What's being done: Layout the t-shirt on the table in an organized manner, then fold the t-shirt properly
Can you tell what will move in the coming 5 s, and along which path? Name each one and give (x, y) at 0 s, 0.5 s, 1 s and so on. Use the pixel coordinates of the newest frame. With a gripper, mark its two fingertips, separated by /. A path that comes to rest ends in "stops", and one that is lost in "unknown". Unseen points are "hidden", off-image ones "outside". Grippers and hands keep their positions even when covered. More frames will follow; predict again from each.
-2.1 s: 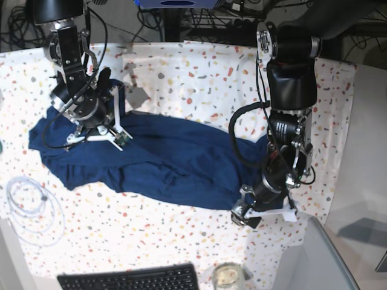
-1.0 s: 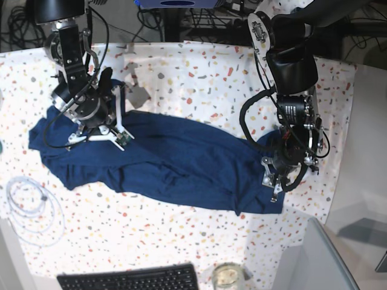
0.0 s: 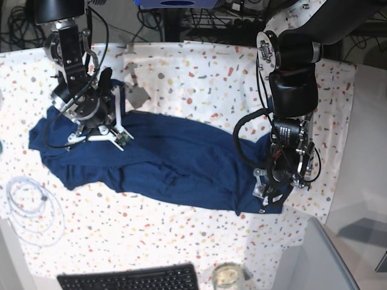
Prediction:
robot's left gripper: (266, 178)/(260, 193) (269, 177)/(262, 192) (261, 178)/(257, 187) (260, 182)/(260, 183) (267, 191)/(267, 192) (265, 188)/(265, 189) (262, 164)/(262, 165) (262, 169)/(258, 178) (261, 168)/(258, 177) (263, 170)/(260, 179) (263, 162)/(259, 171)

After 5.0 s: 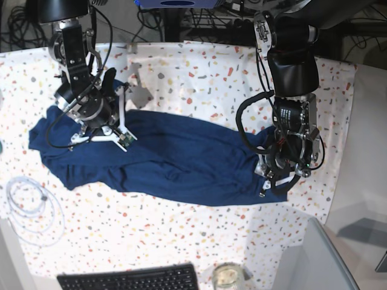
robot's left gripper: (263, 162)/(259, 171) (263, 169)/(262, 170) (264, 177)/(263, 178) (268, 165)/(268, 166) (266, 144)/(266, 145) (274, 138)/(269, 150) (276, 138)/(269, 152) (283, 136)/(275, 150) (282, 134)/(273, 146) (279, 138)/(271, 150) (277, 134)/(268, 145)

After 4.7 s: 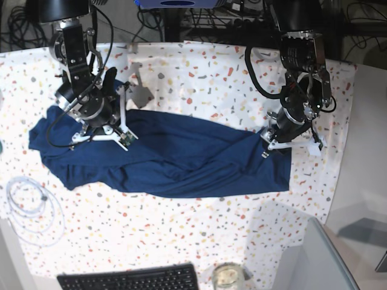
robot's left gripper: (276, 140)/(267, 151) (278, 132)/(269, 143) (264, 142)/(259, 147) (265, 150)/(264, 151) (266, 167)/(265, 168) (260, 170)/(259, 171) (258, 171)/(257, 173) (260, 163)/(253, 171) (260, 163)/(254, 170) (262, 171)/(256, 179) (260, 166)/(256, 171)

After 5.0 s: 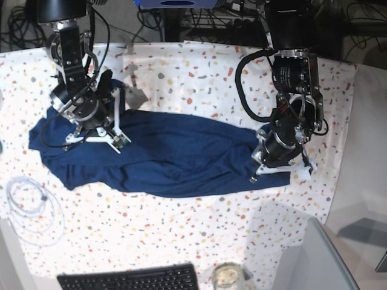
robot's left gripper: (260, 166)/(256, 171) (262, 177)/(261, 177) (266, 189)/(266, 190) (278, 185)/(277, 186) (260, 159)/(259, 160) (257, 129)/(256, 130) (275, 123)/(259, 138) (283, 129)/(267, 137) (247, 115)/(230, 120) (216, 111)/(197, 113) (216, 96)/(208, 99)

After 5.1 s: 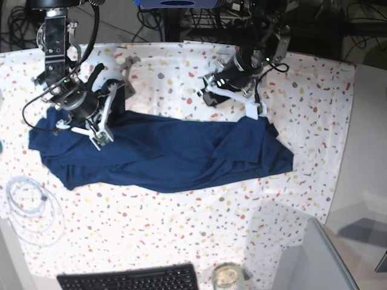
navy blue t-shirt: (152, 149) (153, 149) (145, 145) (144, 144) (144, 144) (144, 144) (144, 144) (144, 144) (137, 145) (136, 149) (142, 150)
robot's left gripper: (221, 99)/(207, 105) (234, 115)/(216, 125) (271, 110)/(254, 122) (292, 92)/(287, 96) (285, 96)/(285, 96) (242, 84)/(224, 94) (241, 102)/(223, 108) (220, 107)/(220, 107) (239, 139)/(238, 140) (262, 215)/(261, 215) (296, 190)/(295, 190)
robot's right gripper: (109, 128)/(108, 128) (87, 131)/(87, 131) (86, 125)/(85, 125) (58, 147)/(35, 149) (64, 125)/(36, 123) (63, 129)/(35, 129) (61, 130)/(33, 130) (61, 130)/(33, 130) (44, 127)/(43, 127) (12, 145)/(12, 145) (114, 106)/(90, 117)

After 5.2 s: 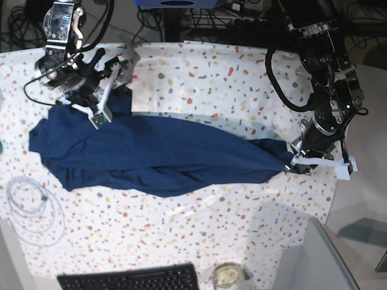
navy blue t-shirt: (145, 149) (146, 148) (146, 150) (148, 160) (158, 193) (118, 257) (132, 221) (146, 186) (151, 172) stops
robot's left gripper: (298, 170)/(297, 170) (300, 164)/(299, 165) (299, 165)/(298, 165) (290, 176)/(290, 177) (276, 249)/(275, 249) outside (284, 288)/(283, 289) (287, 153)/(286, 154) (283, 157)/(283, 157) (283, 143)/(282, 143) (285, 145)/(284, 145)
robot's right gripper: (124, 94)/(100, 105) (115, 112)/(90, 122) (97, 126)/(67, 135) (62, 133)/(61, 133) (20, 205)/(19, 205) outside outside (44, 150)/(43, 150) (74, 169)/(73, 170) (77, 157)/(60, 173) (104, 121)/(86, 134)

